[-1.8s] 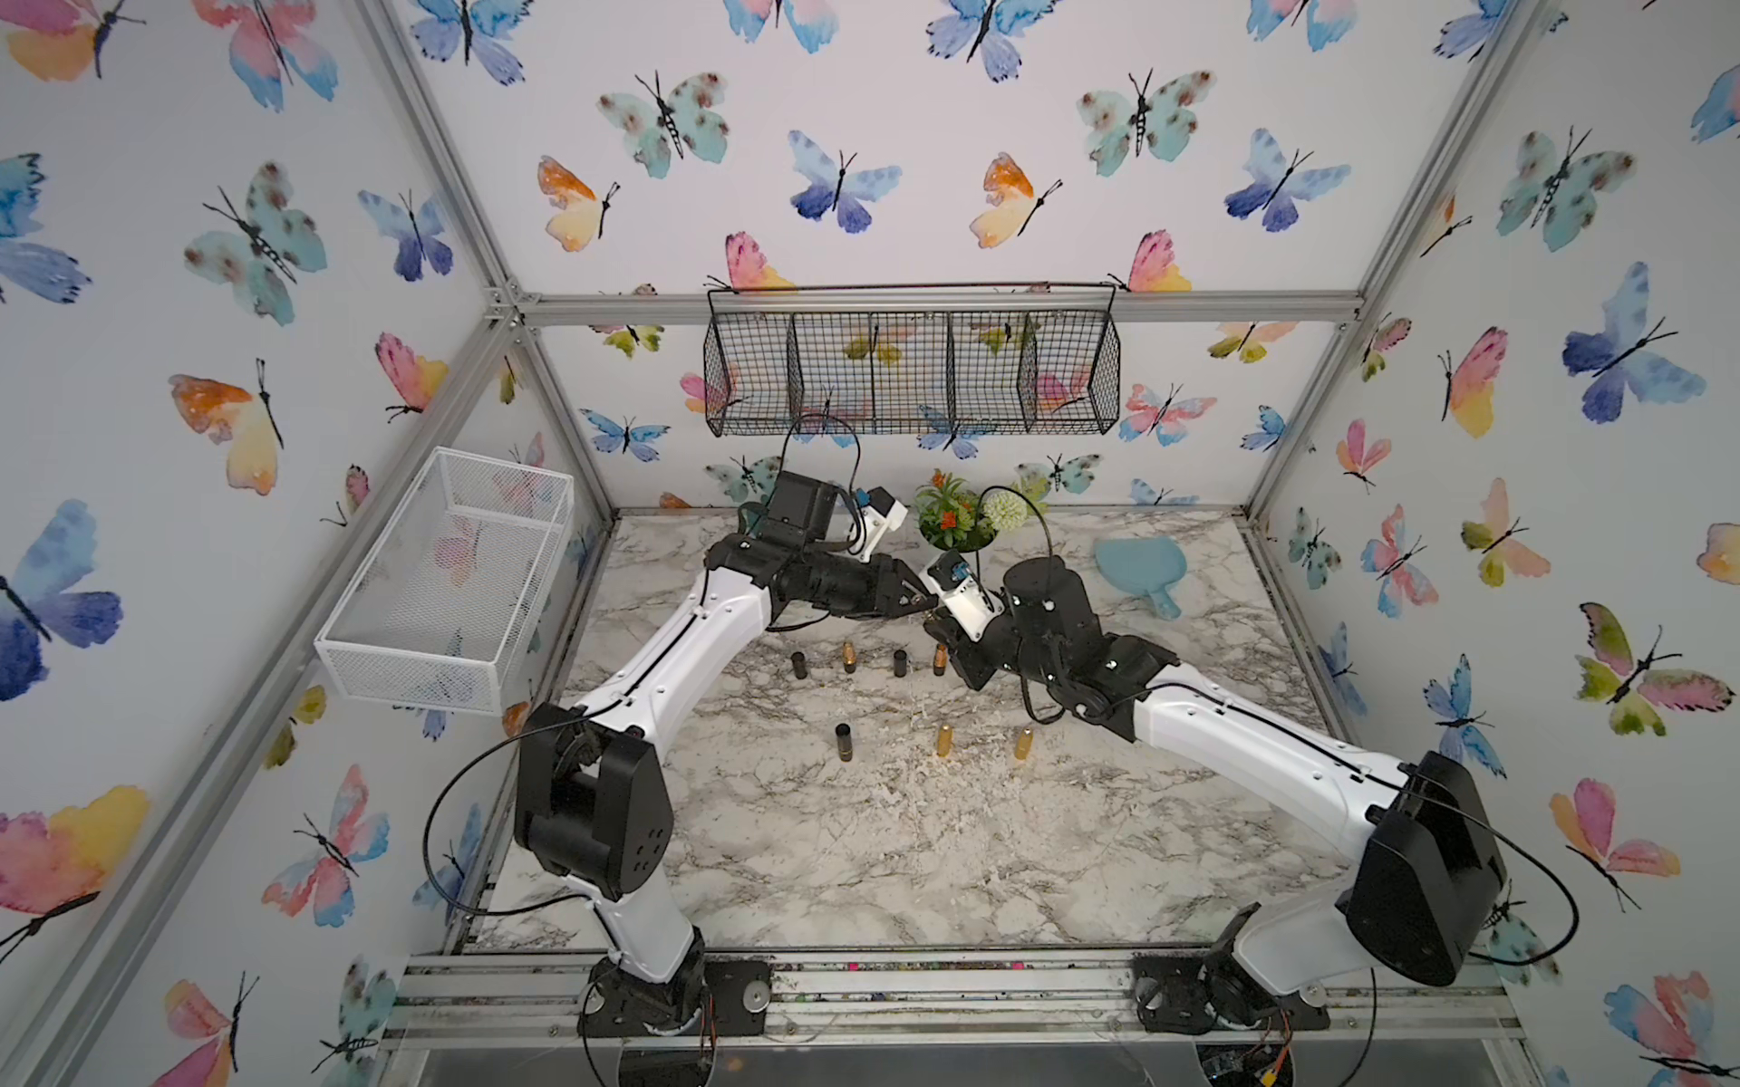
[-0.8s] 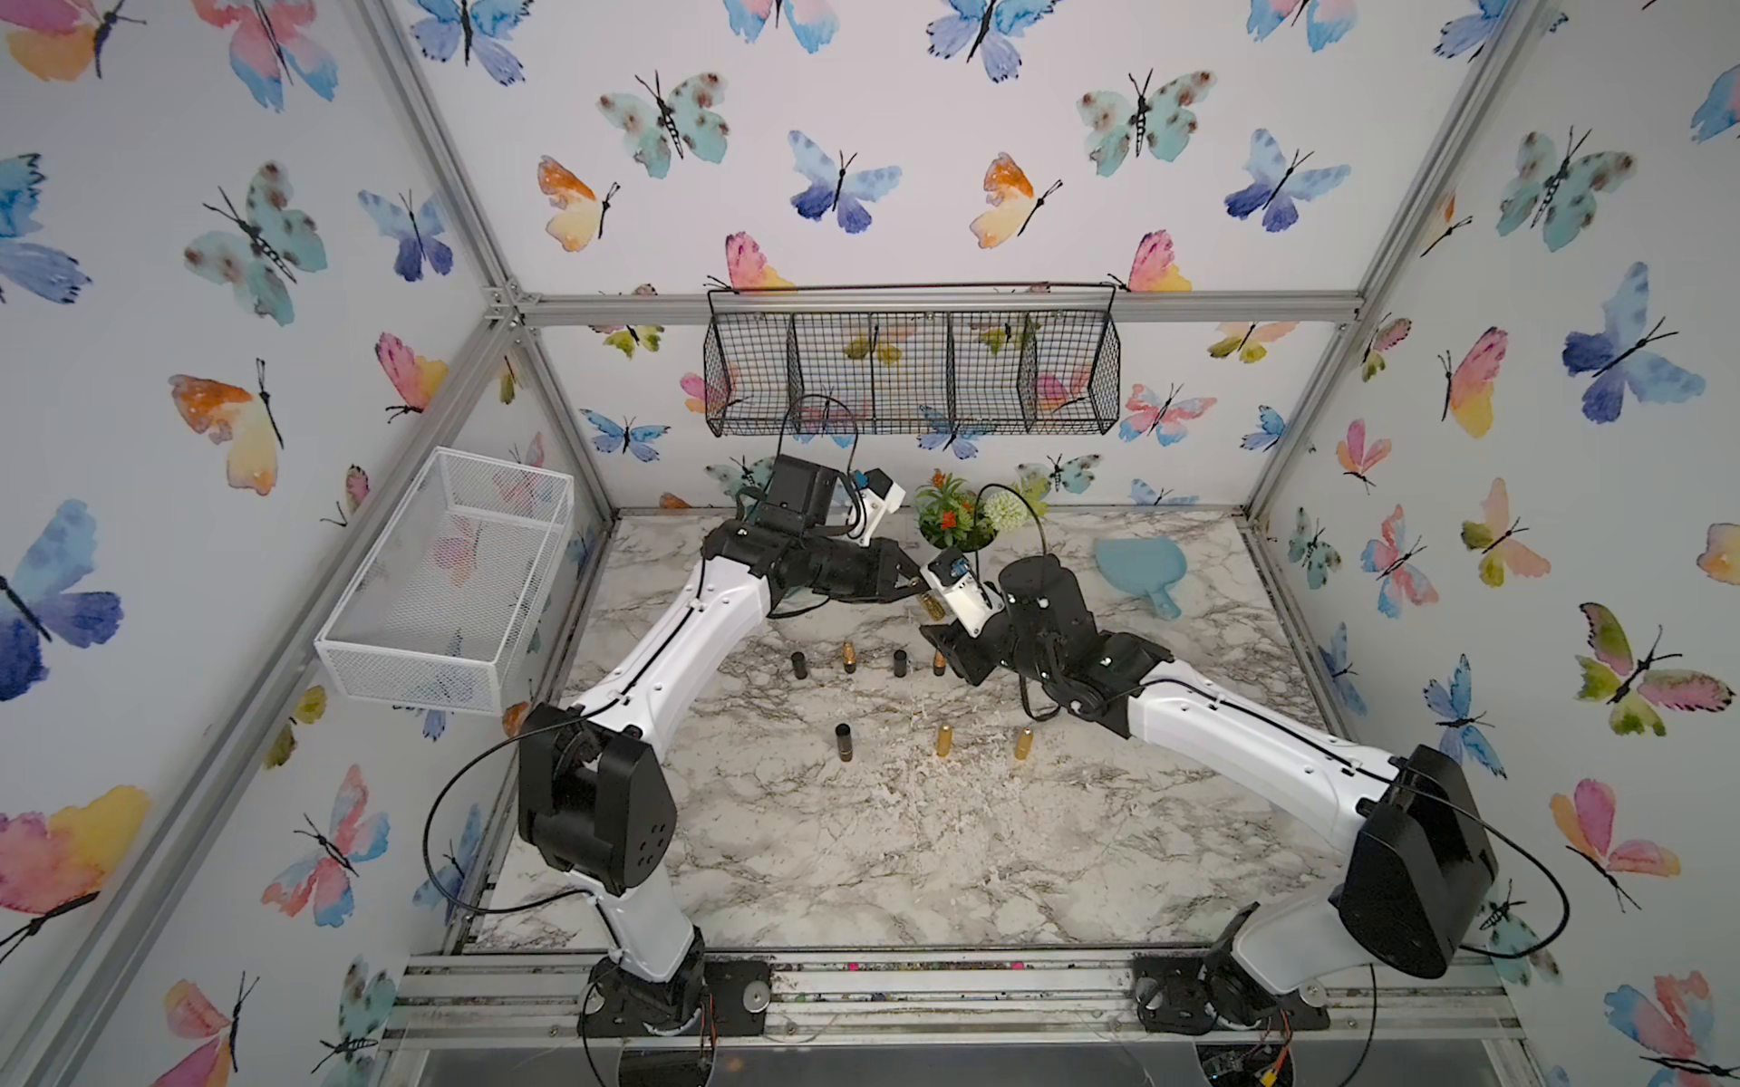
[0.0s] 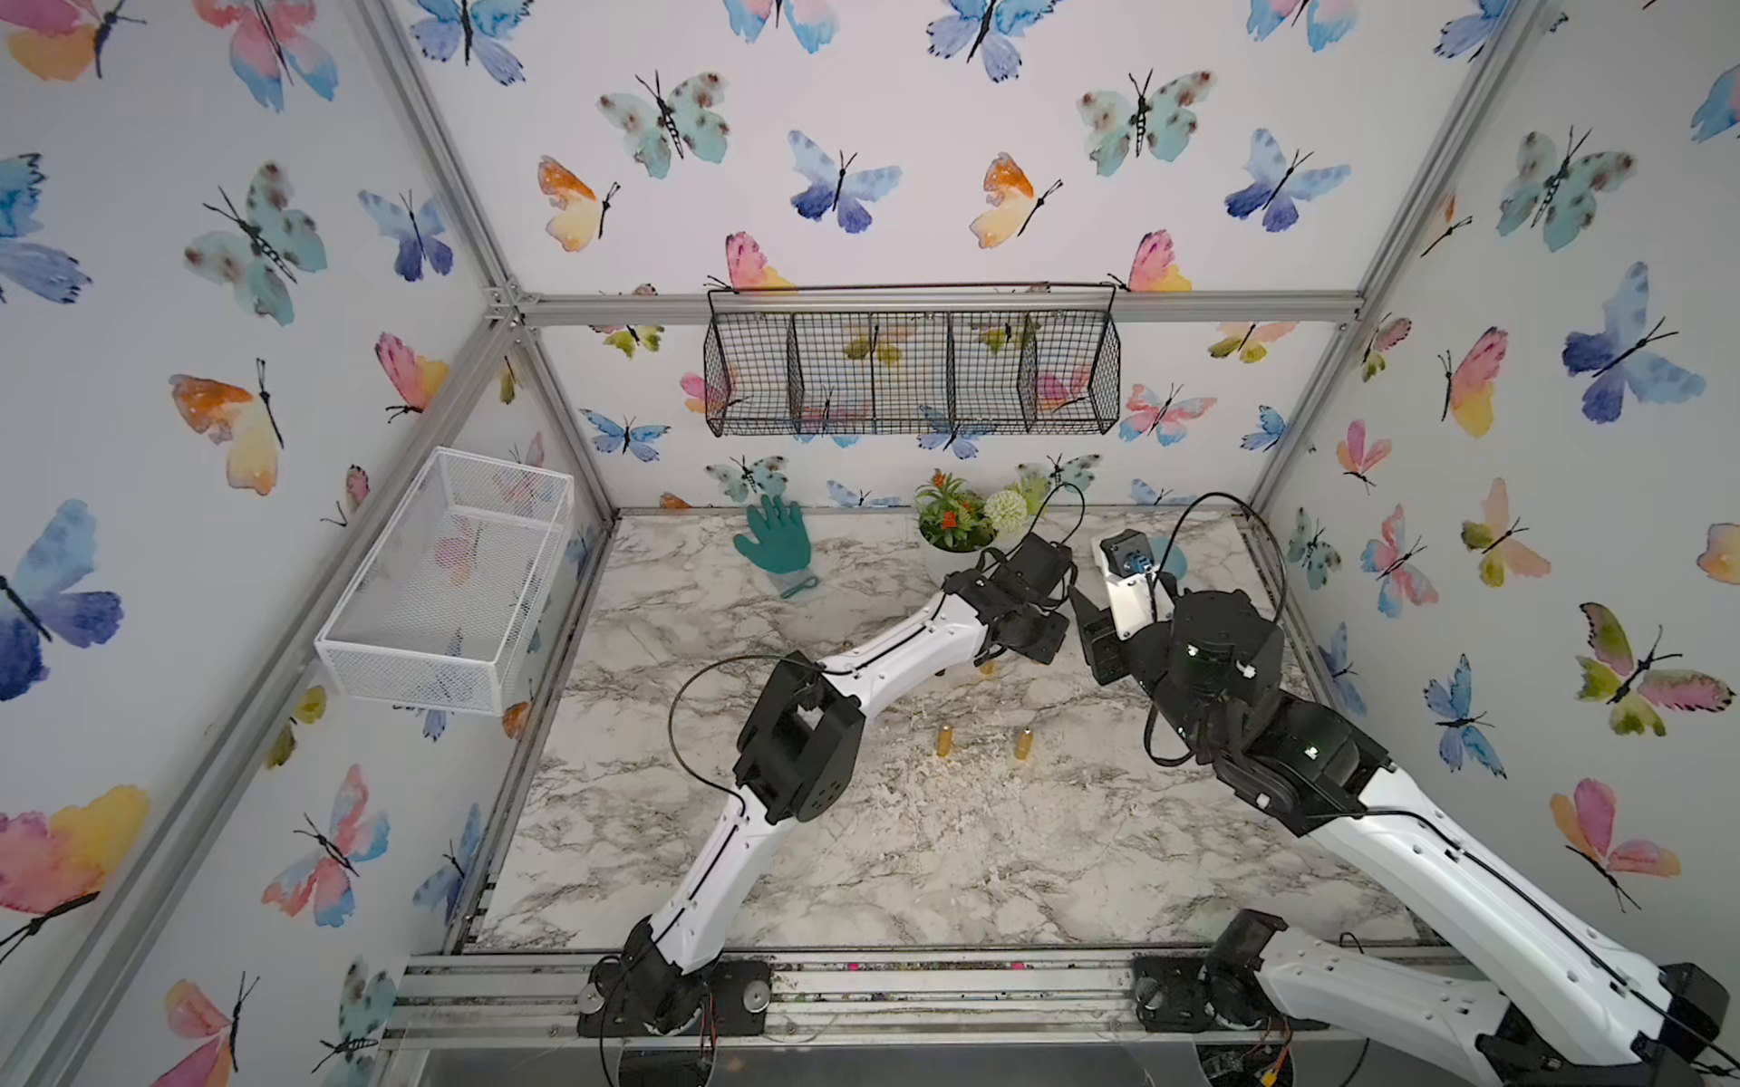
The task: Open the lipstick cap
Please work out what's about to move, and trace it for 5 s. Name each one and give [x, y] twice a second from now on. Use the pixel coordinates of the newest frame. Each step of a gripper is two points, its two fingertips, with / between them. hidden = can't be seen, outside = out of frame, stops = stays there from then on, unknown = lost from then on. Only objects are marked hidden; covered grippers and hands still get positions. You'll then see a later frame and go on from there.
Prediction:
black lipstick cap: hidden hidden hidden [843, 736] [843, 736] [843, 739] [843, 741] [844, 717] [830, 689] stops
black and bronze lipstick base: hidden hidden hidden [845, 750] [845, 750] [845, 750] [846, 749] [850, 725] [844, 698] [850, 689] [855, 686]
robot's left gripper: [1034, 628]/[1043, 632] [1022, 636]/[1030, 640] [1013, 640]/[1037, 652] [997, 592]/[1035, 606] [845, 651]/[888, 658] [819, 720]/[854, 727] [835, 730]/[850, 733] [841, 699]/[852, 701] [803, 671]/[813, 669] [827, 669]/[835, 666] [831, 663]/[840, 660]
robot's right gripper: [1068, 589]/[1113, 569] [1058, 610]/[1100, 590] [1057, 613]/[1098, 593] [1034, 602]/[1074, 581] [953, 609]/[987, 587] [924, 625]/[954, 602] [923, 625]/[952, 602] [915, 636]/[942, 611] [863, 686]/[882, 646] [852, 702]/[865, 666] [847, 702]/[850, 691]

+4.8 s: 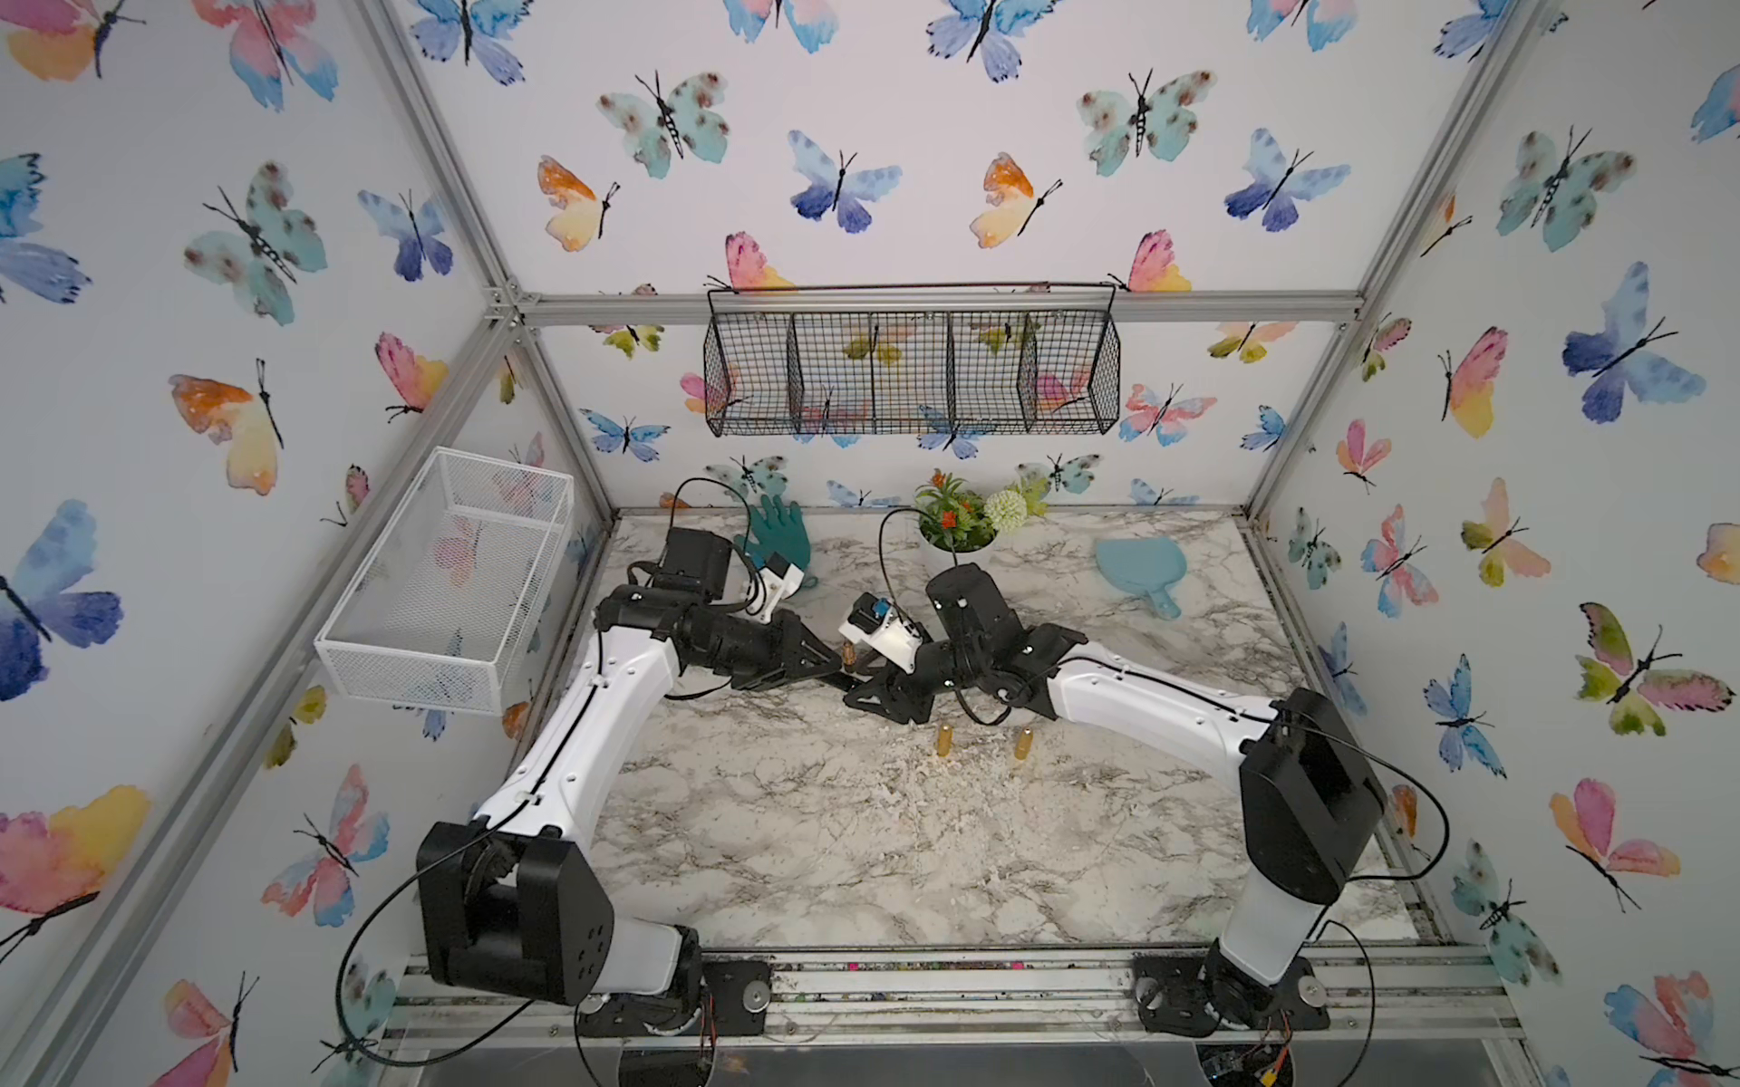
black lipstick cap: [832, 677] [840, 677] [848, 671] [810, 660] [797, 764] [816, 761] stops
black and bronze lipstick base: [851, 685] [859, 688] [867, 685] [908, 715] [892, 674] [889, 669] [889, 669] [889, 680] [878, 686] [863, 686] [858, 688]
robot's left gripper: [831, 668]/[839, 665] [833, 663]/[841, 660] [840, 661]/[848, 658] [799, 647]/[808, 644] [792, 750]/[803, 748] [810, 748]/[821, 749] [807, 726]/[841, 727] [782, 669]/[817, 655] [831, 681]/[858, 668] [845, 683]/[862, 675] [852, 677]/[858, 674]
robot's right gripper: [846, 701]/[856, 673] [857, 702]/[861, 690] [870, 700]/[874, 687] [920, 735]/[925, 722] [898, 694]/[904, 682] [893, 689]/[900, 677] [894, 690]/[901, 678] [898, 704]/[904, 693] [877, 705]/[883, 694] [862, 709]/[867, 698] [858, 708]/[864, 697]

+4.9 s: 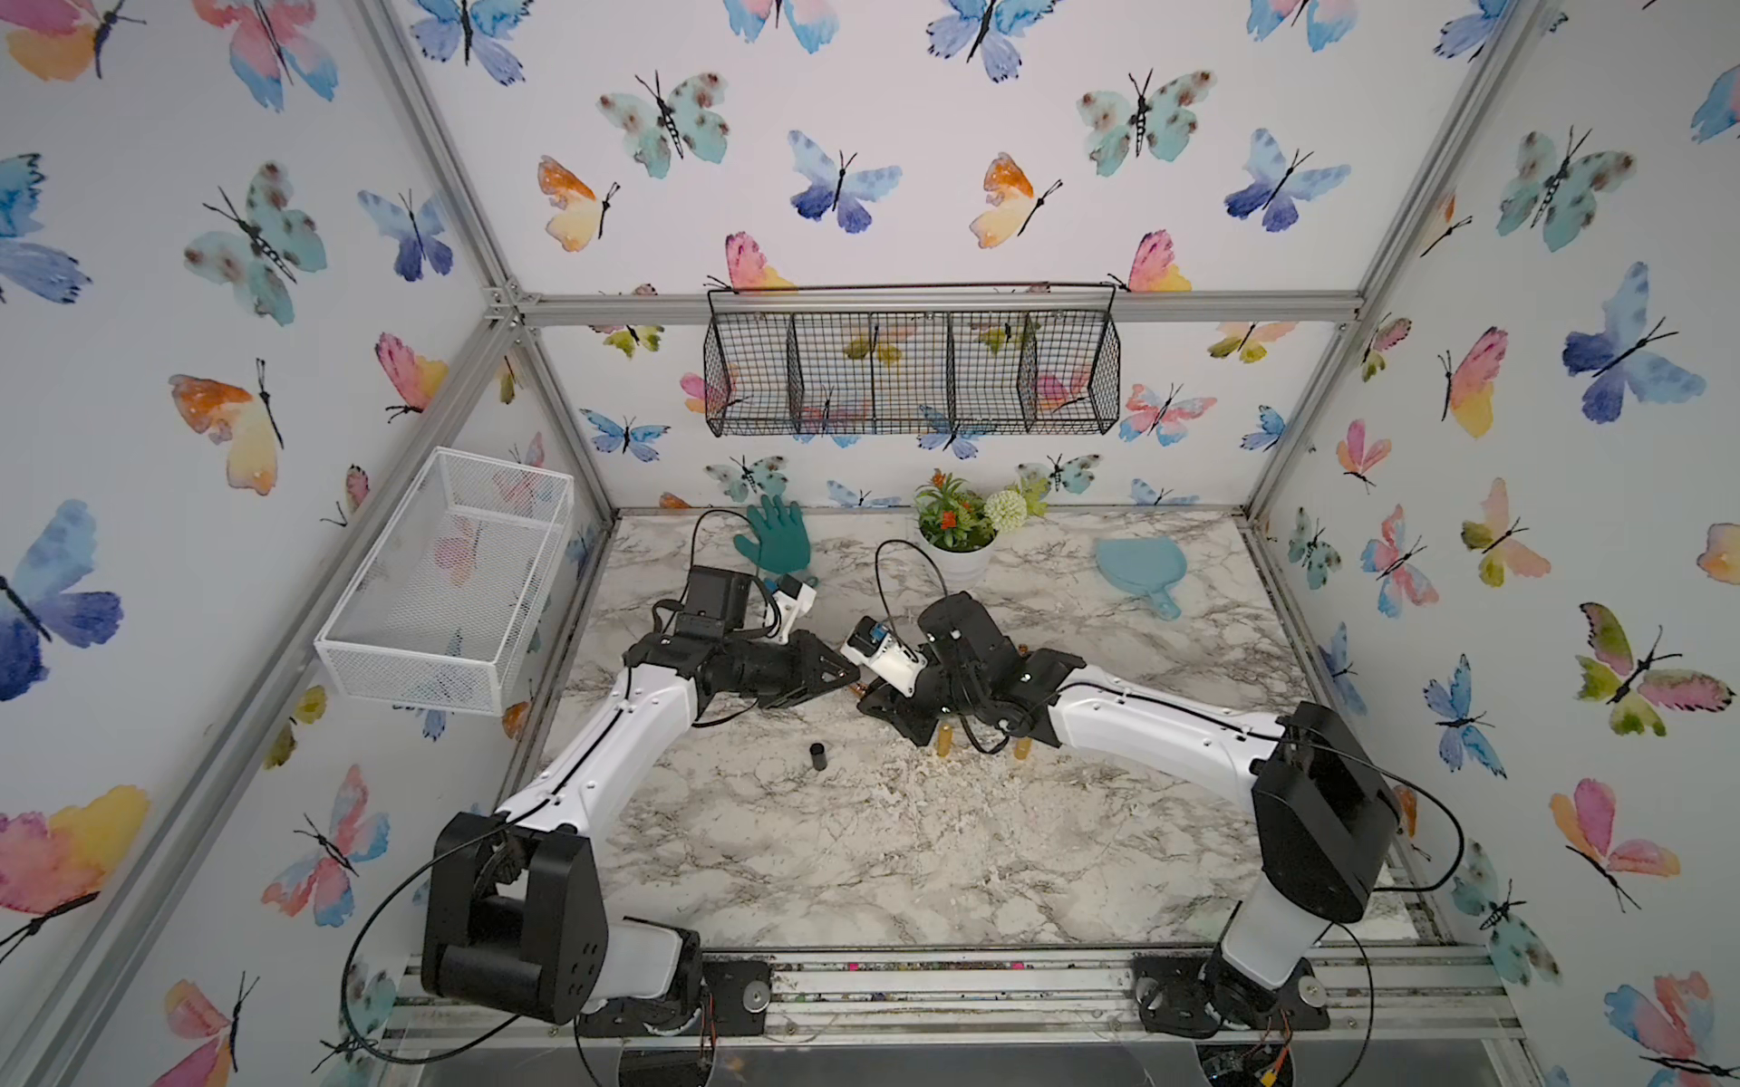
black and bronze lipstick base: [859, 688] [856, 688] hidden hidden hidden [859, 755] stops
gold lipstick cap B: [943, 736] [943, 736] [943, 736] [943, 736] [943, 736] [943, 736] [943, 736] [943, 736] [943, 736] [928, 726] [883, 695]
gold lipstick base B: [943, 747] [943, 747] [943, 747] [943, 747] [943, 747] [943, 747] [943, 747] [943, 747] [943, 747] [932, 737] [891, 704]
robot's left gripper: [851, 679]/[859, 675] [842, 671]/[849, 668] [864, 713]/[873, 714] [849, 735]/[859, 736] [849, 739]/[869, 744] [862, 678]/[903, 688] [922, 697]/[958, 711] [934, 722]/[961, 734] [943, 731]/[951, 735] [925, 704]/[934, 707] [876, 688]/[885, 687]
robot's right gripper: [859, 709]/[865, 698] [865, 711]/[883, 678] [907, 666]/[932, 633] [914, 675]/[939, 642] [916, 684]/[940, 651] [933, 668]/[960, 639] [1012, 646]/[1049, 623] [1017, 657]/[1054, 635] [1010, 659]/[1046, 637] [986, 672]/[1018, 648] [911, 700]/[932, 671]

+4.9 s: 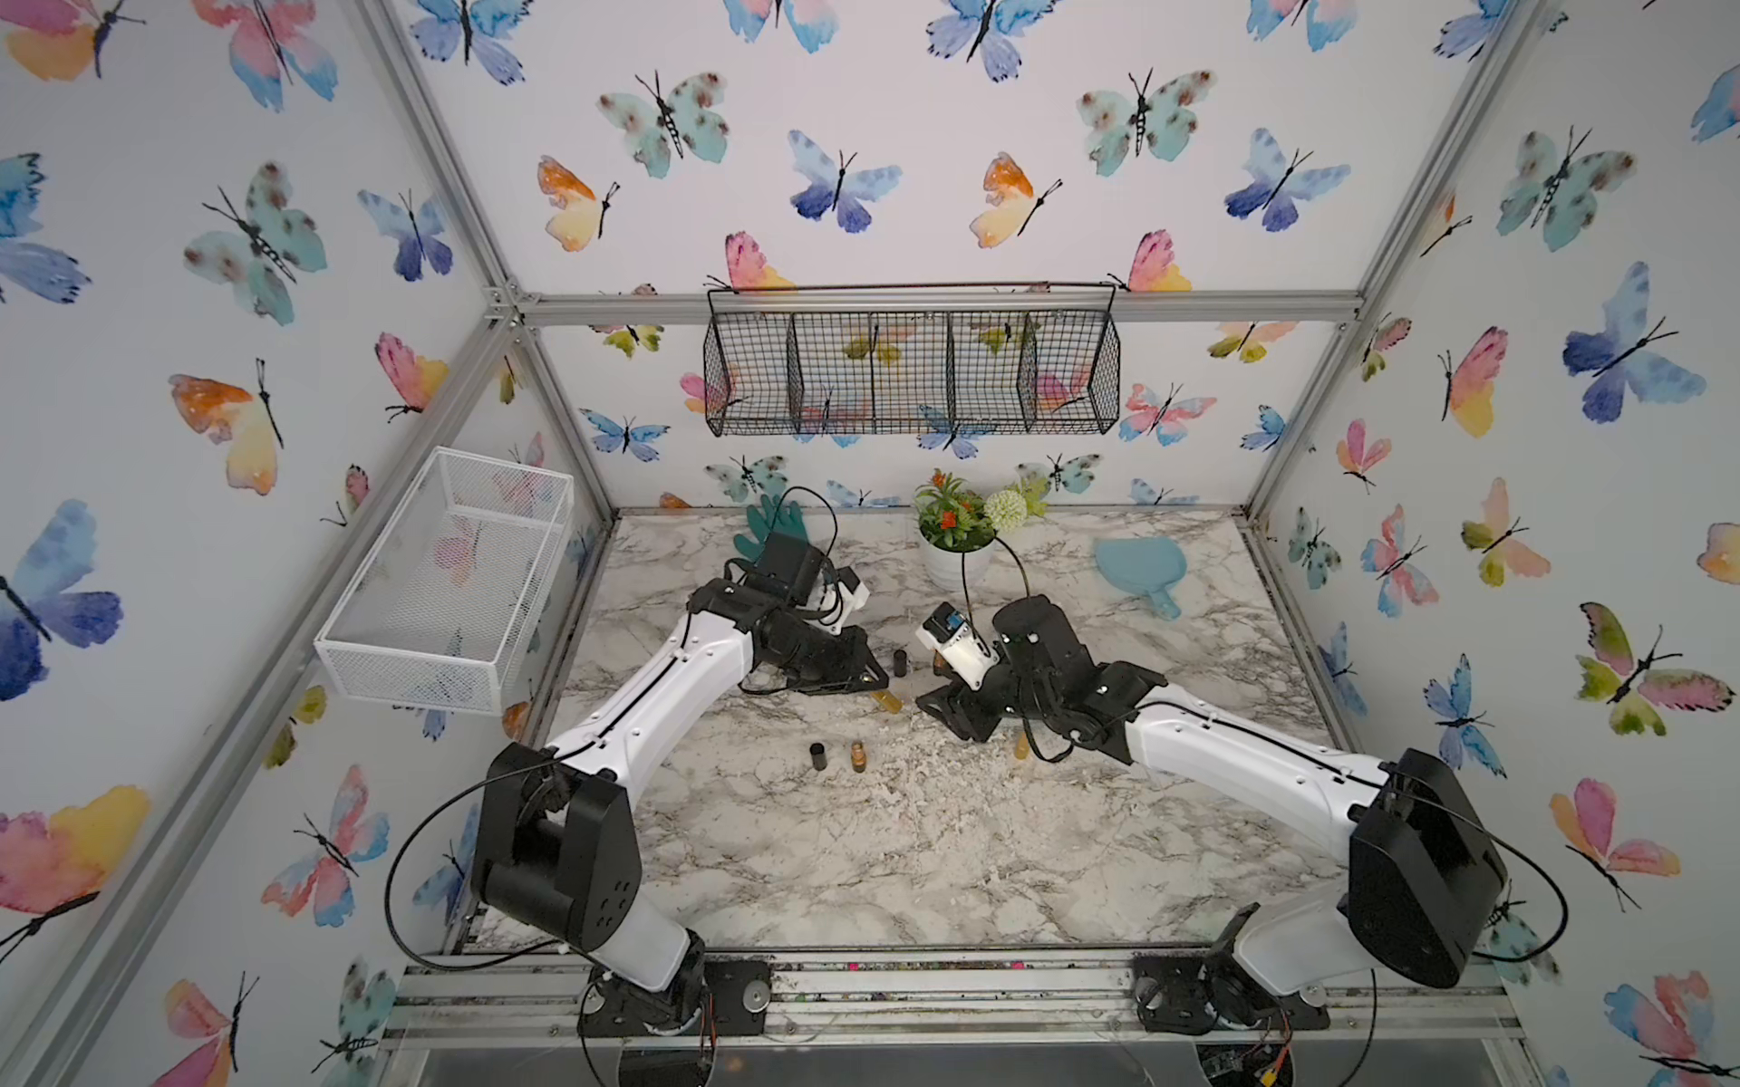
gold lipstick cap B: [884, 696] [880, 692] [878, 689] [875, 681] [861, 673] hidden hidden hidden [897, 753] stops
gold lipstick base B: [892, 704] [888, 702] [886, 699] [888, 695] [930, 709] [972, 671] [977, 662] [976, 663] [975, 663] [965, 671] [941, 683]
robot's left gripper: [877, 685]/[886, 684] [872, 684]/[880, 682] [877, 683]/[884, 681] [876, 678]/[883, 676] [844, 661]/[851, 658] [913, 718]/[923, 720] [894, 744]/[904, 747] [890, 745]/[916, 752] [908, 702]/[940, 710] [868, 658]/[900, 651] [894, 693]/[920, 686]
robot's right gripper: [919, 703]/[940, 675] [881, 709]/[895, 679] [882, 712]/[887, 700] [890, 709]/[894, 699] [946, 739]/[952, 730] [972, 687]/[980, 678] [981, 678]/[989, 669] [977, 683]/[985, 673] [975, 681]/[983, 672] [968, 691]/[975, 682] [935, 704]/[942, 695]

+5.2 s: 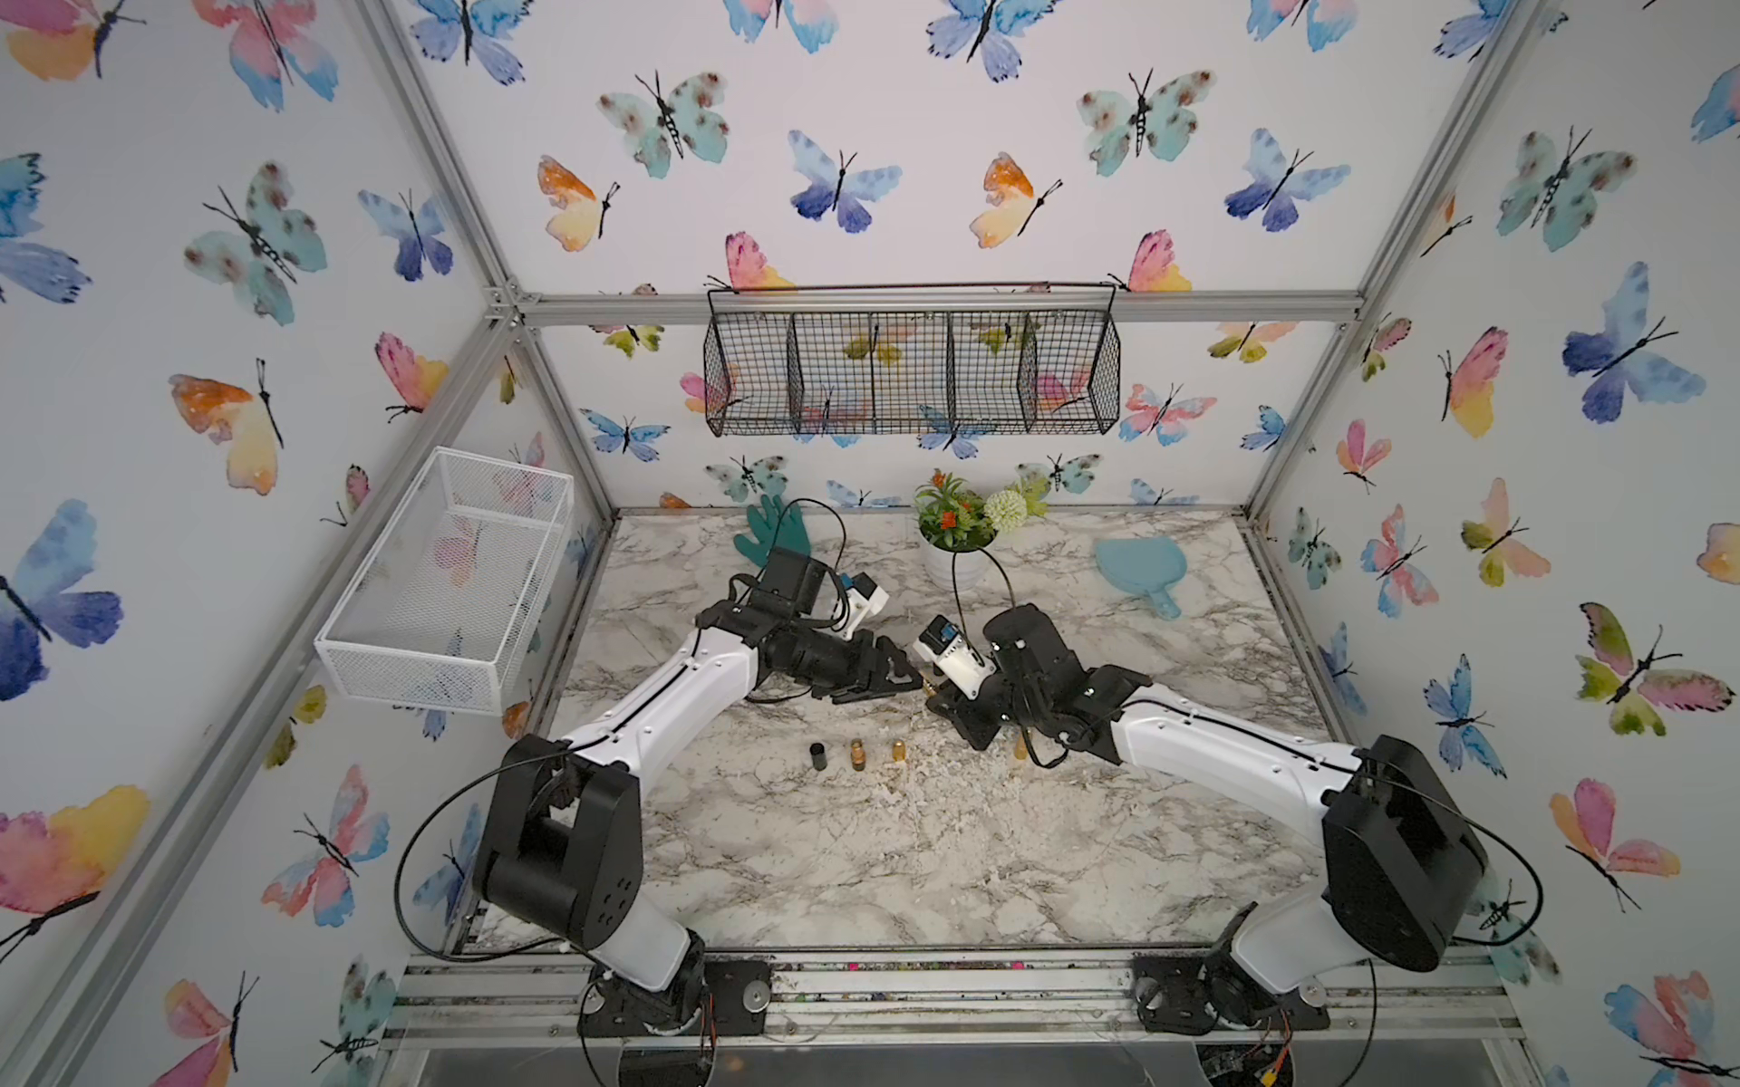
gold lipstick base B: [930, 685] [916, 693] [916, 693] [913, 693] [911, 693] [919, 701] hidden hidden hidden [932, 750] [932, 750]
robot's left gripper: [897, 690]/[922, 683] [903, 687]/[922, 682] [905, 688]/[923, 683] [911, 689]/[918, 687] [907, 682]/[915, 680] [929, 702]/[938, 704] [932, 720]/[942, 723] [930, 735]/[940, 739] [932, 734]/[944, 739] [924, 731]/[953, 742] [977, 675]/[1012, 691]
robot's right gripper: [928, 706]/[934, 698] [912, 713]/[918, 704] [910, 715]/[917, 706] [909, 716]/[915, 707] [910, 720]/[930, 693] [957, 678]/[984, 652] [975, 682]/[1004, 657] [976, 683]/[1005, 658] [976, 684]/[1005, 660] [975, 686]/[1004, 661] [1030, 623]/[1068, 602]

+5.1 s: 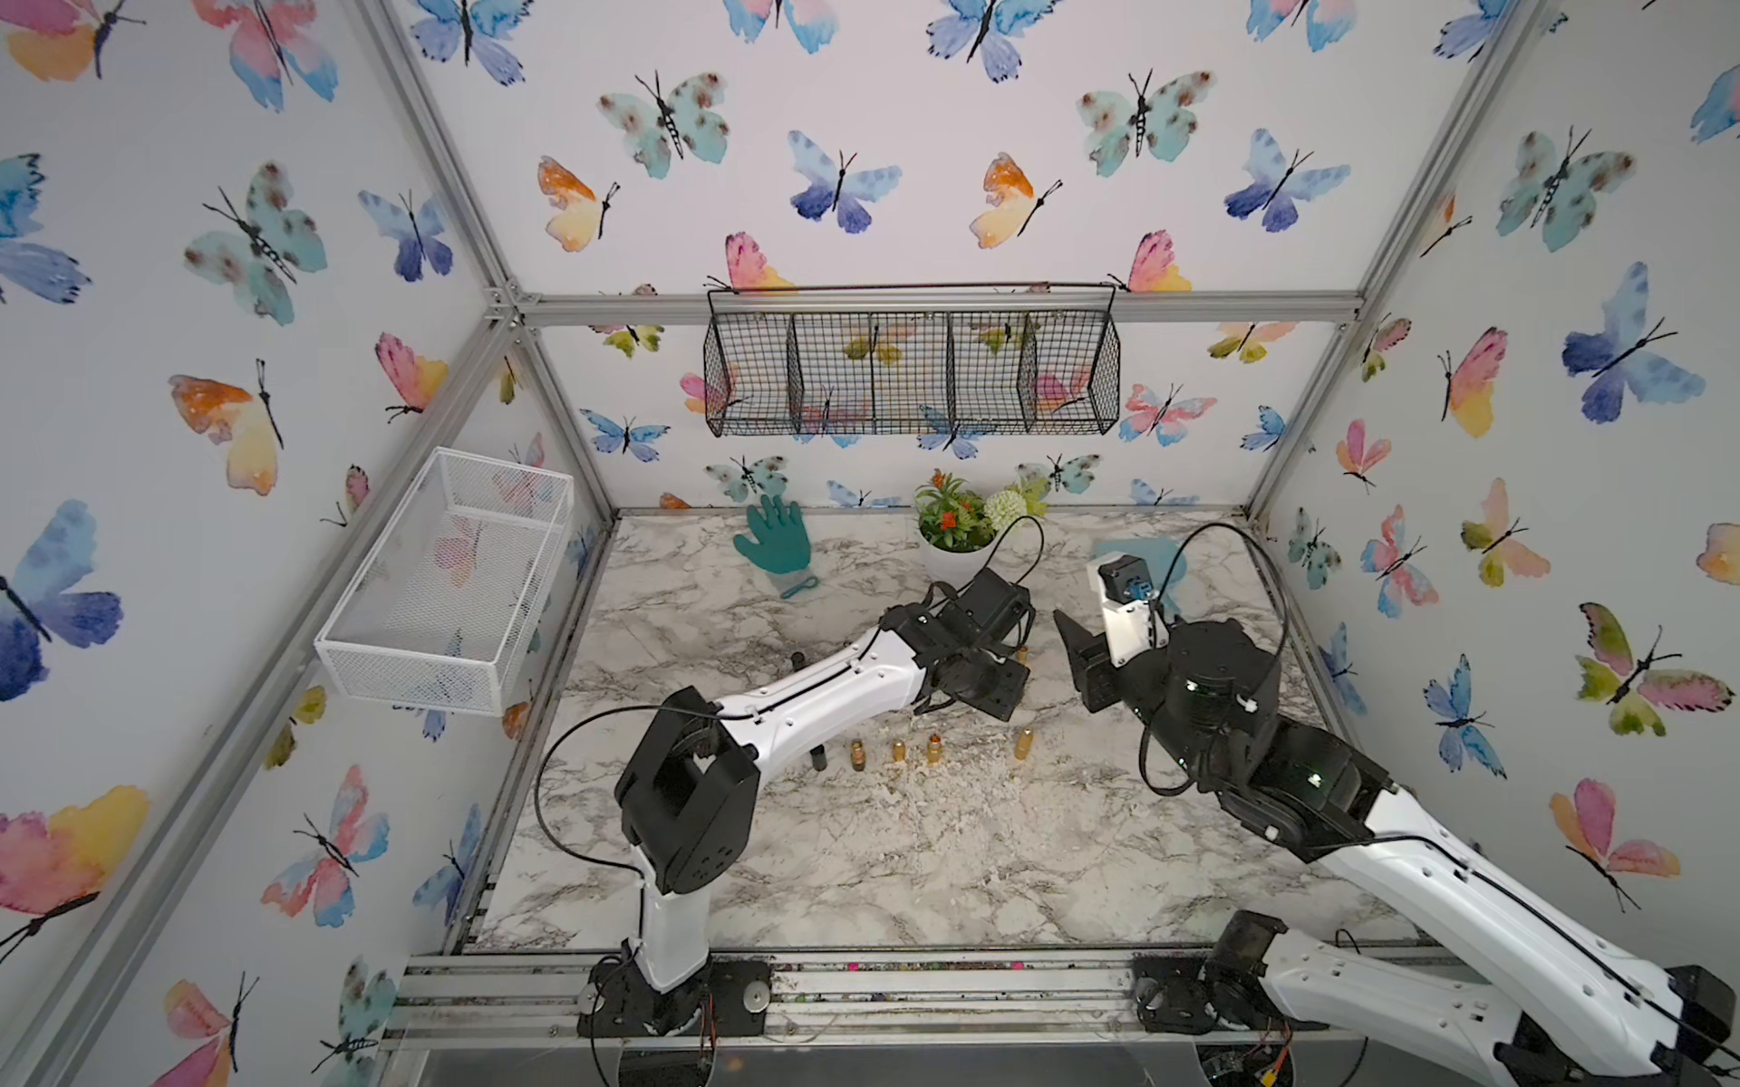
gold lipstick cap C: [1022, 739] [1022, 739] hidden hidden [990, 671] [966, 671] [943, 670] [938, 666] [924, 636] [922, 622] hidden
gold lipstick base C: [1022, 750] [1022, 750] hidden hidden [995, 679] [975, 681] [953, 681] [949, 677] [962, 669] [1017, 669] [1071, 609]
robot's left gripper: [986, 682]/[1020, 699] [1009, 717]/[1039, 735] [1018, 729]/[1038, 741] [1020, 739]/[1030, 745] [998, 687]/[1009, 692] [930, 667]/[939, 667] [930, 675]/[938, 675] [923, 661]/[930, 660] [921, 634]/[928, 633] [925, 627]/[934, 627] [991, 715]/[1002, 719]
robot's right gripper: [1055, 614]/[1095, 595] [1099, 622]/[1143, 607] [1096, 635]/[1139, 620] [1092, 640]/[1135, 625] [1032, 683]/[1065, 662] [953, 704]/[977, 677] [934, 693]/[950, 672] [934, 686]/[941, 675] [962, 685]/[971, 675] [1021, 688]/[1031, 679] [1065, 629]/[1077, 621]

